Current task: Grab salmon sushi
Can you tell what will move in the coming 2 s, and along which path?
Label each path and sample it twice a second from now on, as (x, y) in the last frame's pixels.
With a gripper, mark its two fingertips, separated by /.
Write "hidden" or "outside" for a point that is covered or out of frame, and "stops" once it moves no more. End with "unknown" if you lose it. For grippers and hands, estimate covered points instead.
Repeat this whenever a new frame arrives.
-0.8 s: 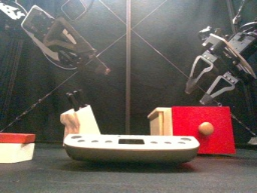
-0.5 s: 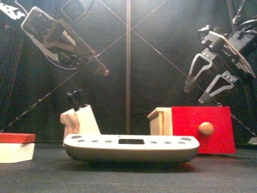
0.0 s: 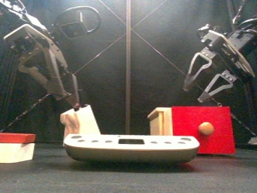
robot's left gripper: (71, 95)/(53, 86) (40, 102)/(12, 91) (6, 126)/outside (4, 140)/outside (2, 137)/outside
robot's right gripper: (187, 82)/(202, 95) (186, 79)/(201, 92) (185, 75)/(198, 89) stops

